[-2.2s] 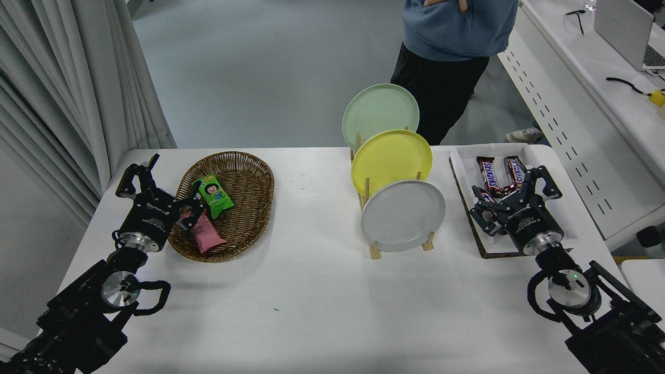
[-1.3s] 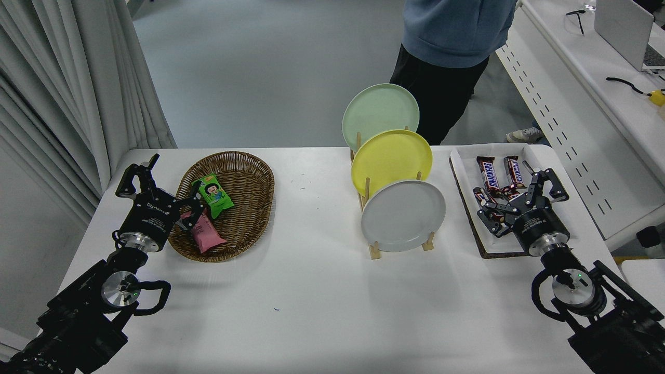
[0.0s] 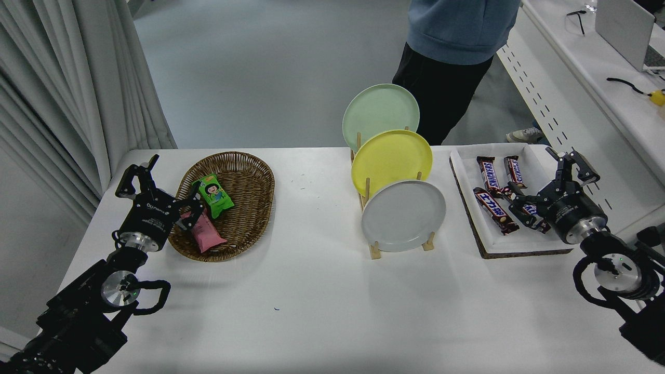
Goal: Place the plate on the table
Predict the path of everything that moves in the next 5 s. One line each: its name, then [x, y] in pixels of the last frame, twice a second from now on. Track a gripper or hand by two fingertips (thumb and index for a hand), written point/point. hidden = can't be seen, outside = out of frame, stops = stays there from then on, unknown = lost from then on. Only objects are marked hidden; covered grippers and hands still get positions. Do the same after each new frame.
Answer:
human hand: outside outside [478, 9]/[424, 10] [471, 20]/[424, 15] [469, 24]/[424, 18] [453, 36]/[413, 27] [454, 39]/[415, 30] [488, 27]/[448, 20] outside outside outside
robot's right gripper: [553, 150]/[517, 180] [520, 145]/[490, 180] [503, 143]/[472, 178] [485, 147]/[455, 182] [458, 142]/[430, 179] [440, 153]/[415, 192] [449, 142]/[428, 184] [435, 149]/[416, 189] [424, 149]/[406, 189] [425, 143]/[411, 184] [424, 145]/[414, 180]

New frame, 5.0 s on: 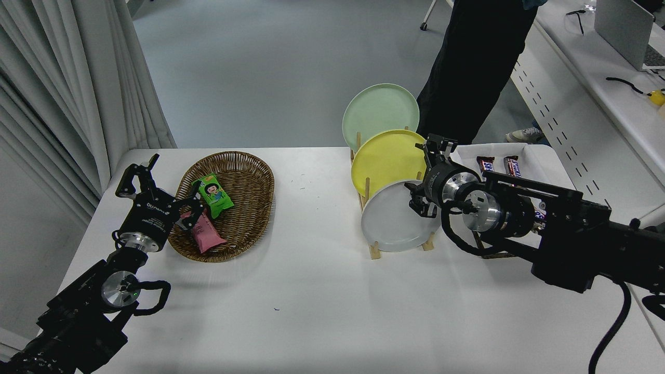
grey plate: [403, 216] [403, 216] [403, 216] [403, 216] [403, 216] [403, 216] [403, 216] [404, 215] [406, 211] [407, 201] [400, 183]
human hand: outside outside outside [474, 20]/[444, 14] [476, 20]/[455, 24] [483, 12]/[464, 15] outside outside outside outside outside
robot's right gripper: [424, 145]/[414, 180] [420, 157]/[413, 188] [418, 162]/[413, 184] [419, 163]/[415, 179] [420, 167]/[417, 180] [418, 170]/[416, 179] [419, 171]/[417, 180] [422, 172]/[422, 176] [421, 174]/[421, 174] [428, 162]/[428, 162] [423, 130]/[423, 130]

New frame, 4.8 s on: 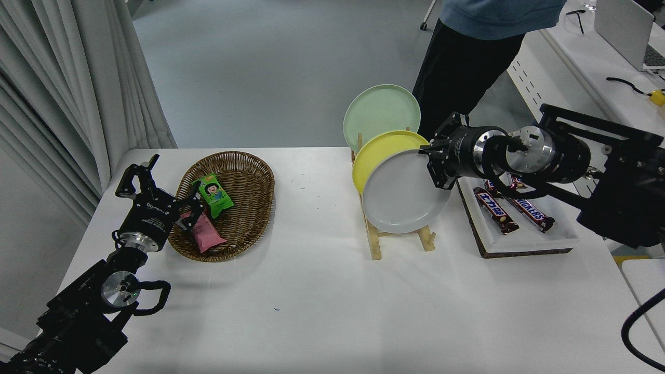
grey plate: [406, 191] [392, 171] [341, 200] [305, 244] [302, 274] [301, 309] [303, 323] [316, 323] [323, 320] [325, 323] [326, 330]
robot's right gripper: [428, 144]/[428, 144] [415, 122]/[415, 122] [369, 161]/[369, 161] [345, 213]/[345, 213] [343, 250]/[343, 250] [343, 285]/[343, 285] [346, 301]/[346, 301] [360, 301]/[360, 301] [367, 302]/[367, 302] [370, 301]/[363, 306] [384, 291]/[356, 312]

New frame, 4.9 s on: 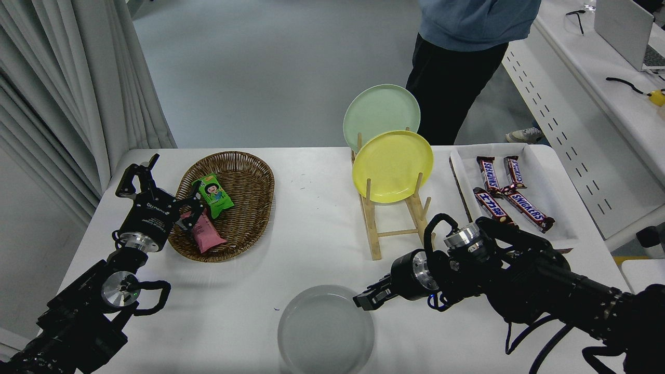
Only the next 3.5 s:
robot's right gripper: [385, 290]/[356, 311] [363, 289]/[338, 318] [334, 251]/[316, 291] [361, 178]/[340, 218] [439, 127]/[408, 162] [538, 132]/[496, 159] [564, 156]/[520, 178] [571, 158]/[525, 175]

